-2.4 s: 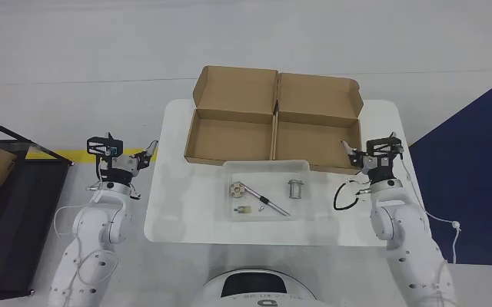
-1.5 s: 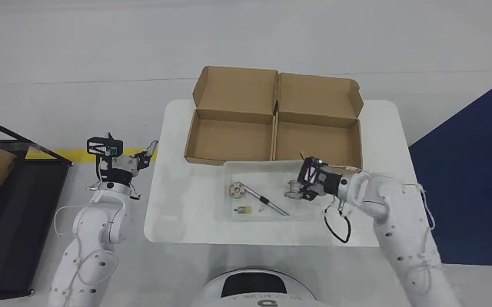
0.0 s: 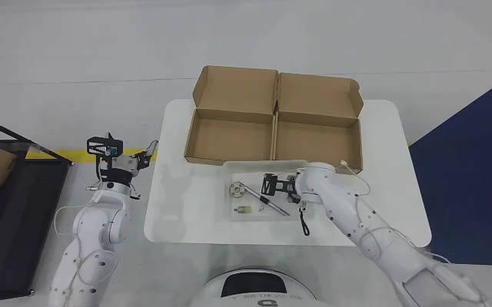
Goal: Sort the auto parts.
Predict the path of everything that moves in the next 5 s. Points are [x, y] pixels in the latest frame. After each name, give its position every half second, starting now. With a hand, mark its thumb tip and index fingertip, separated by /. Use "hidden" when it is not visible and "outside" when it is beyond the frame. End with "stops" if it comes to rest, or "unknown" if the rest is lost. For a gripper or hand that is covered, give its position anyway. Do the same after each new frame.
silver flanged cylinder: [294, 188] [290, 175] [287, 161] [290, 144] [291, 133] [292, 125] [292, 122] [291, 110] [297, 112] [310, 124] [321, 141]
right robot hand: [291, 199]/[293, 180] [285, 186]/[292, 164] [280, 172]/[291, 148] [285, 157]/[296, 132] [291, 144]/[297, 123] [295, 134]/[298, 116] [293, 131]/[298, 113] [285, 119]/[299, 101] [287, 121]/[307, 103] [301, 128]/[319, 116] [312, 143]/[328, 133]

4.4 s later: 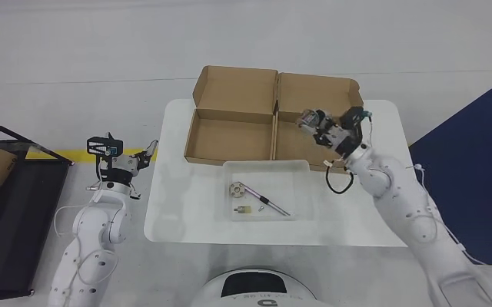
silver flanged cylinder: [308, 120] [319, 138] [324, 146] stops
right robot hand: [298, 125]/[317, 112] [310, 140]/[326, 130] [314, 146]/[335, 135] [313, 143]/[345, 123] [312, 144]/[346, 120] [277, 181]/[301, 156] [262, 196]/[279, 178] [260, 201]/[271, 187] [262, 202]/[269, 190] [263, 200]/[270, 190] [266, 198]/[273, 190]

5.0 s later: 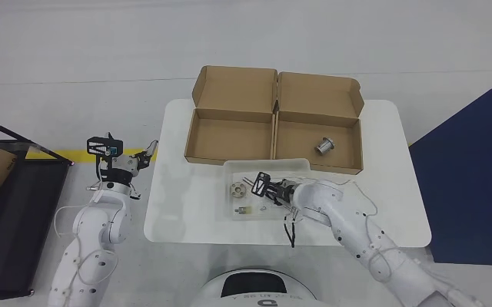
right robot hand: [266, 198]/[273, 190] [266, 198]/[273, 190] [268, 193]/[275, 185] [270, 190]/[276, 181] [270, 190]/[277, 182] [270, 190]/[276, 182] [269, 190]/[275, 181] [265, 188]/[272, 179] [259, 186]/[266, 176] [257, 185]/[264, 174] [254, 185]/[267, 174]

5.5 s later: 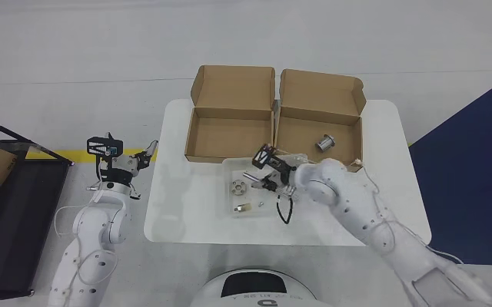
left robot hand: [157, 141]/[109, 133] [157, 141]/[109, 133] [157, 141]/[109, 133] [157, 141]/[109, 133] [157, 141]/[109, 133] [157, 141]/[109, 133] [167, 138]/[122, 125] [177, 135]/[134, 118] [194, 141]/[158, 119] [220, 160]/[199, 132] [246, 179]/[241, 145]
right robot hand: [251, 185]/[271, 173] [264, 190]/[273, 180] [268, 192]/[274, 183] [268, 192]/[274, 183] [266, 193]/[273, 184] [263, 190]/[273, 181] [278, 177]/[287, 169] [292, 164]/[301, 157] [305, 157]/[314, 148] [314, 161]/[326, 145] [322, 165]/[337, 141]

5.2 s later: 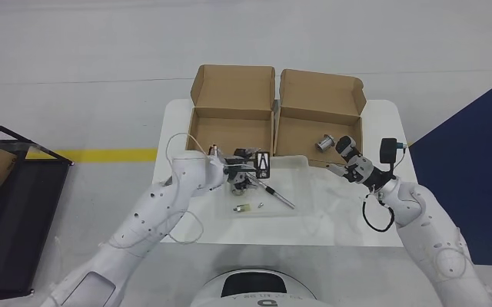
metal rod with black band: [270, 190] [270, 190] [270, 190] [270, 190] [270, 190] [273, 185] [278, 175] [286, 175] [272, 172] [261, 152] [270, 146]
left robot hand: [257, 187]/[258, 150] [269, 194]/[278, 173] [267, 196]/[277, 179] [266, 196]/[276, 183] [267, 194]/[274, 186] [270, 188]/[275, 181] [276, 179]/[280, 171] [284, 179]/[288, 171] [271, 177]/[272, 168] [264, 153]/[261, 146] [273, 149]/[270, 142]

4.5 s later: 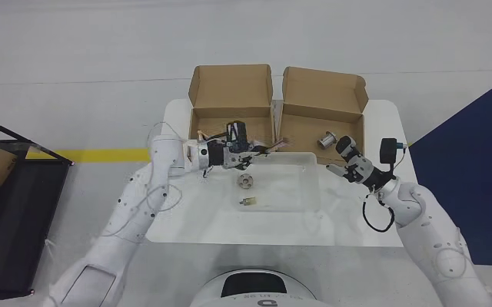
metal rod with black band: [261, 152] [270, 146] [279, 139] [275, 129] [270, 119] [267, 110] [269, 112] [280, 124] [285, 128] stops
left robot hand: [264, 153]/[261, 146] [273, 149]/[270, 142] [282, 143]/[278, 135] [276, 129]/[276, 124] [271, 116]/[273, 112] [268, 107]/[268, 102] [271, 113]/[268, 108] [282, 124]/[278, 118] [287, 128]/[282, 122] stops
right robot hand: [326, 167]/[341, 140] [326, 167]/[341, 140] [326, 167]/[341, 140] [326, 167]/[341, 140] [326, 167]/[341, 140] [326, 167]/[341, 140] [323, 168]/[338, 140] [310, 172]/[322, 144] [293, 168]/[298, 148] [283, 168]/[285, 156] [281, 163]/[285, 156]

